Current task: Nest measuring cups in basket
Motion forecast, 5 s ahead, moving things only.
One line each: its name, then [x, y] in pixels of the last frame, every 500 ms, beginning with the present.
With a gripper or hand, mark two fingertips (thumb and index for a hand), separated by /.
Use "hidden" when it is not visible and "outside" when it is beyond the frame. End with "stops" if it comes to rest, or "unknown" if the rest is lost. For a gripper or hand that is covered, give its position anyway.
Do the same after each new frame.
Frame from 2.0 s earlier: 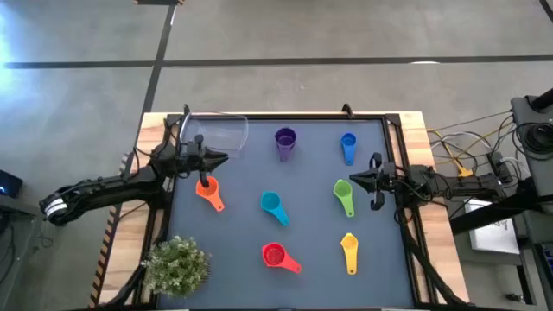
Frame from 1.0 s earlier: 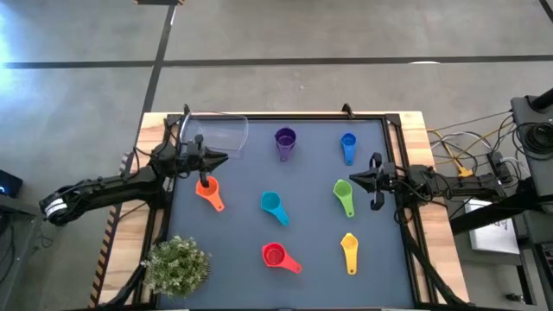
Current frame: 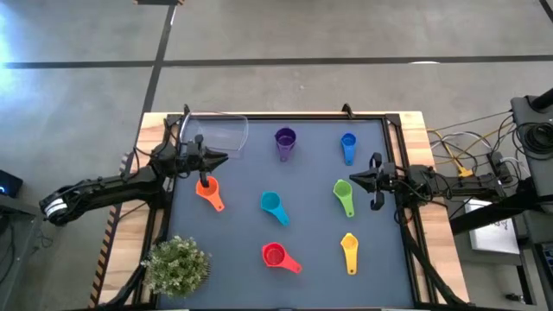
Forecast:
robot's left gripper: [228, 155]/[229, 157] [228, 155]/[229, 157] [228, 155]/[229, 157] [228, 155]/[229, 157] [228, 155]/[229, 157] [228, 155]/[229, 157] [228, 155]/[229, 157] [228, 155]/[228, 156] [232, 141]/[232, 143] [238, 157]/[239, 158] [234, 180]/[236, 183]

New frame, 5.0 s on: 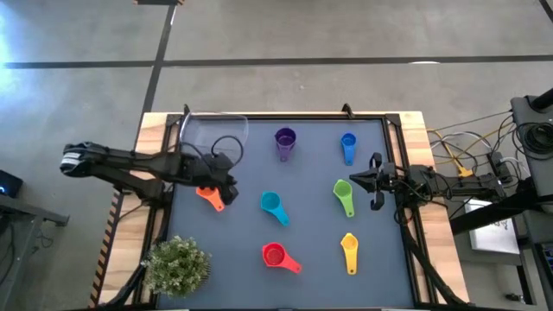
orange measuring cup: [209, 192] [209, 192] [209, 192] [208, 192] [220, 187] [264, 154] [287, 141] [293, 138] [289, 140] stops
robot's left gripper: [234, 180]/[236, 183] [213, 185]/[222, 189] [211, 191]/[221, 195] [211, 191]/[218, 194] [232, 186]/[232, 186] [273, 149]/[273, 149] [299, 136]/[299, 136] [294, 133]/[294, 133] [289, 140]/[290, 141] [290, 135]/[296, 141] [302, 180]/[304, 188]

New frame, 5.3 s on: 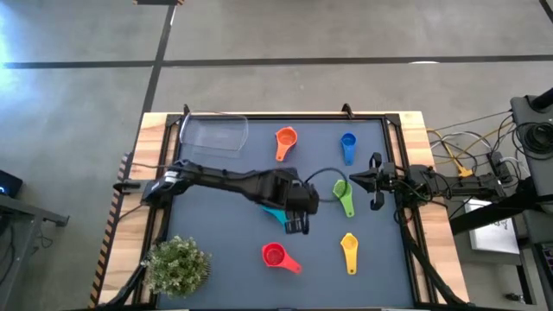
red measuring cup: [280, 257] [280, 257] [280, 257] [280, 258] [279, 260] [279, 261] [281, 258] [285, 239] [285, 205] [283, 168] [283, 159]
robot's left gripper: [300, 196]/[302, 205] [286, 212]/[288, 220] [280, 240]/[281, 247] [277, 242]/[278, 248] [275, 246]/[276, 251] [275, 249]/[275, 249] [276, 243]/[276, 243] [285, 220]/[285, 220] [286, 194]/[286, 194] [286, 155]/[286, 155] [287, 130]/[287, 130]

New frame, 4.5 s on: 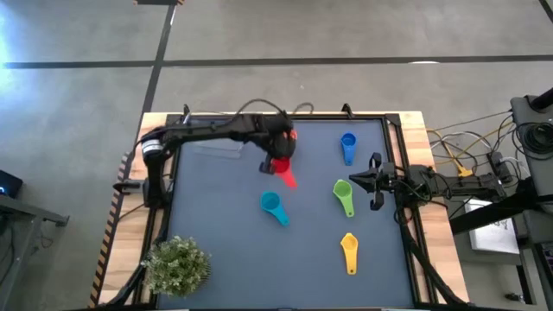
red measuring cup: [283, 168] [283, 159] [283, 151] [283, 143] stops
human hand: outside outside outside [252, 274]/[237, 268] [247, 276]/[230, 271] [239, 282]/[222, 278] [226, 306]/[208, 304] outside outside outside outside
robot's left gripper: [286, 155]/[286, 155] [287, 130]/[287, 130] [289, 130]/[289, 130] [288, 128]/[287, 131] [285, 124]/[284, 128] [281, 123]/[281, 126] [274, 132]/[274, 132] [283, 126]/[283, 126] [283, 130]/[283, 130] [290, 134]/[290, 134] [291, 142]/[292, 145]

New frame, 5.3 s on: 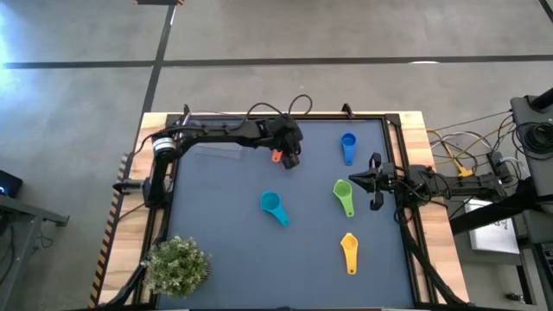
robot's left gripper: [298, 145]/[298, 147] [294, 151]/[295, 153] [299, 152]/[300, 154] [300, 153]/[300, 155] [299, 153]/[300, 155] [297, 157]/[297, 159] [284, 158]/[285, 160] [285, 149]/[285, 150] [283, 135]/[286, 140] [274, 135]/[278, 140] [271, 131]/[282, 144]

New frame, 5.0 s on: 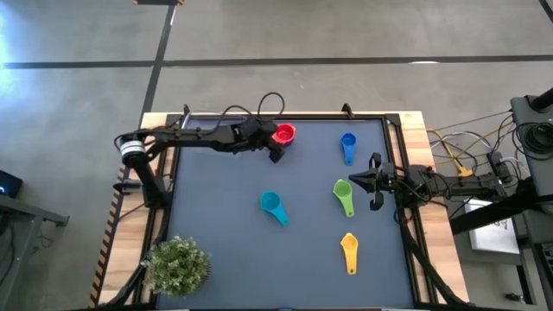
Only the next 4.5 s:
orange measuring cup: [282, 139] [282, 139] [282, 139] [282, 139] [282, 139] [282, 139] [282, 137] [282, 139] [284, 150] [287, 164]
red measuring cup: [282, 137] [282, 137] [282, 137] [282, 137] [282, 137] [282, 136] [282, 136] [282, 137] [284, 148] [288, 162]
purple measuring cup: [283, 142] [283, 142] [283, 142] [283, 142] [283, 142] [283, 141] [283, 140] [283, 142] [285, 152] [288, 167]
robot's left gripper: [272, 131]/[283, 144] [268, 130]/[280, 144] [269, 130]/[281, 142] [272, 133]/[284, 146] [271, 136]/[283, 149] [268, 134]/[280, 146] [268, 134]/[277, 145] [271, 138]/[274, 143] [271, 152]/[274, 158] [272, 165]/[275, 171]

